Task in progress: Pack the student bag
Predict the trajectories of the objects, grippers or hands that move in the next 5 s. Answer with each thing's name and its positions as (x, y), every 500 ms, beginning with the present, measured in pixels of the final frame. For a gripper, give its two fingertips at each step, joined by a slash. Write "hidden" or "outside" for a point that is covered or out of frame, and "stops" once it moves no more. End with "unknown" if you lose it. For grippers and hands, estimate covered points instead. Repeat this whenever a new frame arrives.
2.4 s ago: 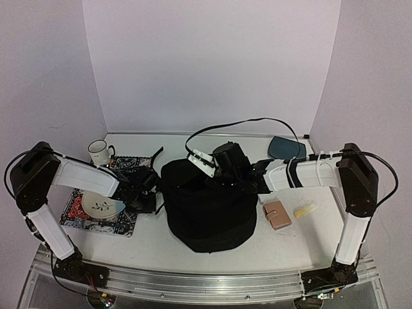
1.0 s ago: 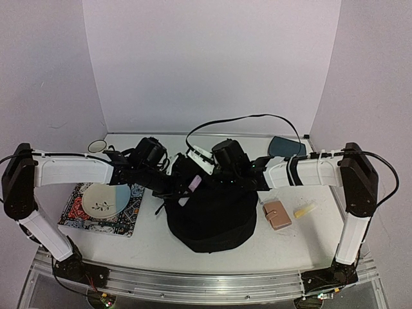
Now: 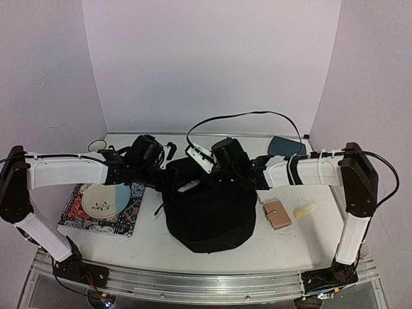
white marker with purple cap: (256, 192) (256, 192) (256, 192) (256, 192) (256, 192) (256, 192) (256, 192) (256, 192) (257, 192) (259, 190) (259, 168)
left gripper: (182, 192)/(183, 187) (182, 192)/(182, 186) (186, 187)/(185, 181) (185, 187)/(185, 180) (184, 187)/(185, 178) (186, 180)/(188, 172) (187, 180)/(191, 174) (187, 181)/(190, 175) (185, 176)/(188, 171) (182, 173)/(185, 169) (182, 173)/(185, 168)
right gripper: (205, 180)/(207, 176) (205, 180)/(207, 176) (205, 180)/(207, 176) (204, 179)/(205, 175) (202, 178)/(204, 174) (209, 172)/(210, 165) (245, 170)/(241, 161) (259, 194)/(255, 188) (259, 191)/(254, 190) (261, 188)/(257, 188) (261, 166)/(257, 164)

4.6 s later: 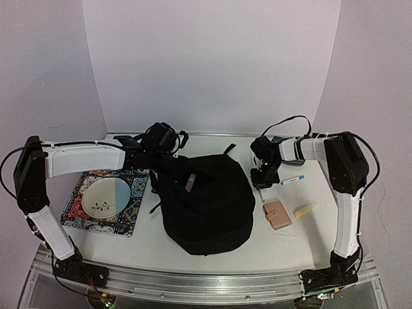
white marker with purple cap: (259, 189) (259, 164) (228, 175) (203, 188) (200, 188) (202, 186) stops
right gripper: (261, 188)/(257, 188) (261, 163)/(257, 160) (229, 173)/(227, 169) (203, 186)/(202, 182) (201, 185)/(200, 180) (205, 180)/(202, 174) (226, 171)/(220, 162) (268, 181)/(254, 170) (317, 206)/(293, 192) (311, 212)/(297, 205) (306, 208)/(298, 203)

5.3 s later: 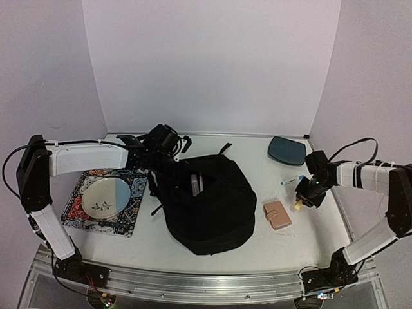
yellow highlighter: (302, 200) (251, 193) (208, 193) (199, 187) (201, 182) stops
right gripper: (305, 203)/(298, 198) (252, 195)/(249, 191) (208, 195)/(206, 191) (200, 186)/(197, 182) (205, 182)/(199, 176) (218, 174)/(209, 165) (264, 173)/(247, 162) (304, 181)/(279, 169) (302, 186)/(282, 177) (299, 184)/(282, 176) (300, 177)/(283, 167)

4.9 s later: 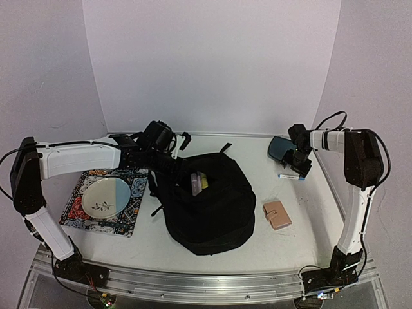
white marker with blue cap: (292, 177) (294, 179) (297, 182) (298, 187) (267, 178) (221, 185) (194, 187) (195, 190) (195, 196) stops
right gripper: (300, 177)/(283, 166) (299, 181)/(288, 174) (299, 184)/(294, 182) (301, 189)/(295, 187) (268, 182)/(265, 178) (223, 188)/(221, 184) (196, 190)/(195, 186) (194, 191)/(193, 187) (194, 193)/(192, 190) (195, 195)/(192, 192) (196, 197)/(193, 193)

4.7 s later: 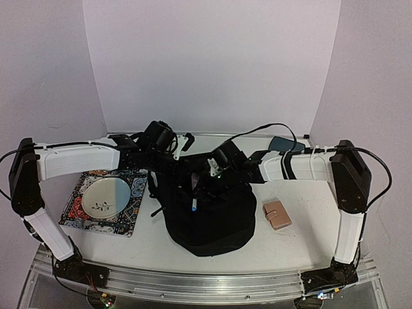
pink highlighter: (194, 183) (194, 185) (195, 186) (196, 188) (195, 187) (195, 187) hidden hidden hidden hidden (202, 196)
white marker with purple cap: hidden hidden hidden (199, 187) (199, 187) (199, 187) hidden hidden hidden hidden (207, 194)
yellow highlighter: hidden hidden hidden (203, 185) (203, 184) (203, 185) hidden hidden hidden hidden (212, 192)
white marker with blue cap: (195, 197) (195, 195) (195, 188) (195, 181) (195, 183) (195, 184) hidden hidden hidden hidden hidden
left gripper: (183, 173)/(185, 169) (184, 174)/(186, 169) (184, 174)/(187, 169) (184, 173)/(187, 168) (184, 172)/(188, 162) (173, 171)/(181, 160) (163, 182)/(167, 170) (153, 192)/(154, 180) (154, 191)/(155, 180) (160, 192)/(162, 185) (162, 185)/(164, 180)
right gripper: (196, 197)/(194, 193) (196, 196)/(193, 193) (197, 188)/(193, 184) (199, 180)/(195, 174) (204, 182)/(196, 172) (205, 189)/(198, 178) (200, 193)/(194, 182) (195, 196)/(189, 185) (196, 198)/(190, 190) (195, 198)/(189, 192) (188, 193)/(179, 185)

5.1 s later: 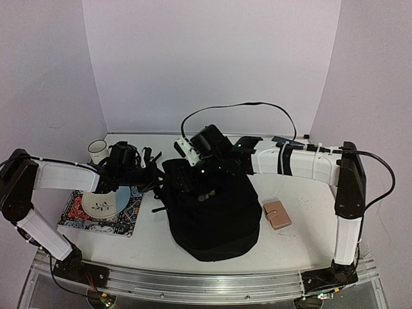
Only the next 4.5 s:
left gripper: (162, 183)/(164, 178) (162, 183)/(164, 178) (161, 183)/(163, 178) (161, 186)/(163, 181) (161, 189)/(163, 184) (158, 190)/(160, 185) (160, 193)/(163, 183) (174, 202)/(184, 188) (181, 205)/(192, 192) (179, 202)/(186, 194)
right gripper: (186, 192)/(176, 183) (180, 194)/(170, 183) (178, 195)/(173, 189) (184, 195)/(180, 191) (196, 198)/(193, 195) (215, 195)/(212, 191) (219, 189)/(216, 186) (218, 187)/(215, 184) (220, 187)/(216, 184) (227, 186)/(224, 182)

